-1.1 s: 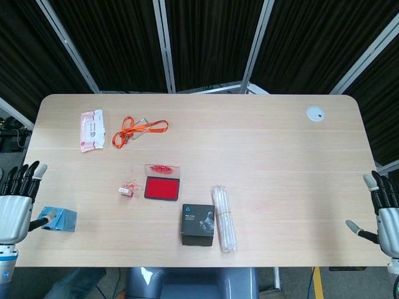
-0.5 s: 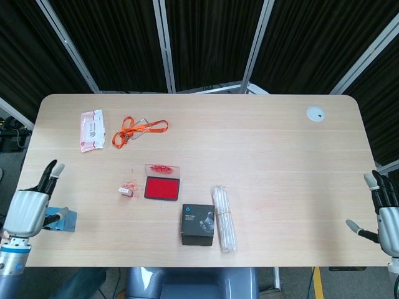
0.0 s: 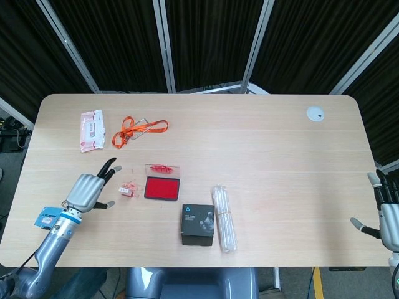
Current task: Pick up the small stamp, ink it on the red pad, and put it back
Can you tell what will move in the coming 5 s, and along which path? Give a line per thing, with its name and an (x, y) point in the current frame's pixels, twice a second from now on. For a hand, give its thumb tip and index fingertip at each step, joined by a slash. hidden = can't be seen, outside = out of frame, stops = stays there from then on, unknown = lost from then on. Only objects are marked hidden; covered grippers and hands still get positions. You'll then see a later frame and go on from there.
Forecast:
small stamp: (126, 192) (126, 192) (126, 192) (126, 192) (126, 192) (125, 191) (128, 189) (143, 184) (157, 184) stops
left hand: (113, 202)/(121, 168) (123, 198)/(129, 174) (126, 195)/(131, 181) (127, 195)/(130, 184) (127, 194)/(130, 186) (127, 193)/(128, 186) (130, 190)/(131, 183) (144, 186)/(146, 178) (159, 184)/(160, 178) stops
right hand: (352, 219)/(369, 174) (356, 220)/(375, 174) (357, 220)/(375, 174) (357, 220)/(375, 174) (357, 219)/(376, 174) (357, 219)/(376, 174) (357, 218)/(376, 173) (359, 217)/(379, 172) (362, 216)/(383, 171) stops

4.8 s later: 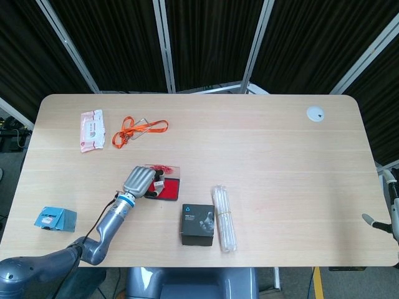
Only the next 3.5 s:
small stamp: (160, 186) (157, 184) (150, 177) (129, 180) (124, 184) (129, 186) stops
left hand: (161, 187)/(163, 180) (159, 185)/(160, 179) (151, 179)/(152, 171) (131, 183)/(131, 175) (125, 186)/(125, 178) (125, 191)/(128, 177) (118, 191)/(121, 165) (95, 188)/(94, 146)
right hand: (363, 216)/(384, 171) (363, 216)/(384, 171) (362, 216)/(382, 171) (360, 217)/(380, 171) (359, 217)/(379, 171) (359, 217)/(379, 171) (358, 217)/(377, 171) (354, 218)/(373, 172)

